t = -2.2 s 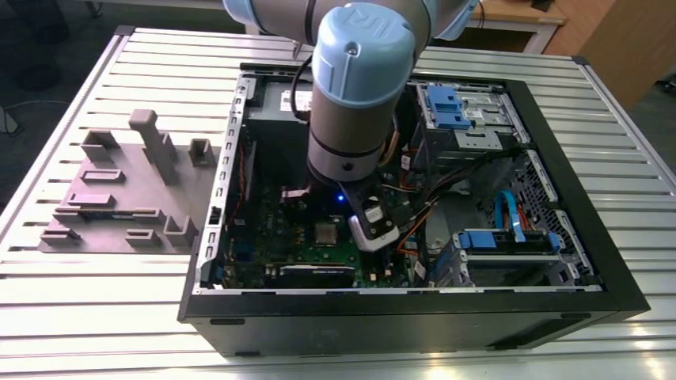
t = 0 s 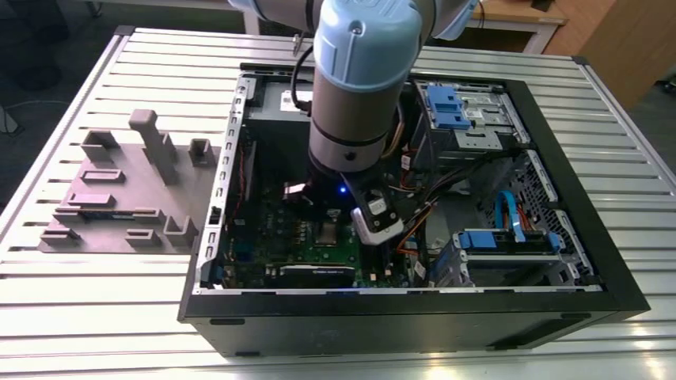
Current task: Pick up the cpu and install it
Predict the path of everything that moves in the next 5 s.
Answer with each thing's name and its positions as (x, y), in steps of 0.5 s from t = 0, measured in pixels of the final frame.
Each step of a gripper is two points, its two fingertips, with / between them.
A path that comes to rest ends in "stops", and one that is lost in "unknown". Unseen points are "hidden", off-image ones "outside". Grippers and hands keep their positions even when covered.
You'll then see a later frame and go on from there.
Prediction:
gripper: (341, 231)/(321, 231) (334, 229)/(328, 229) (332, 227)/(331, 227) (332, 226)/(331, 226) (332, 226)/(331, 226) (332, 226)/(331, 226) (332, 224)/(331, 224) (332, 221)/(331, 221) (333, 214)/(332, 214) (334, 206)/(333, 206) (334, 203)/(334, 203)

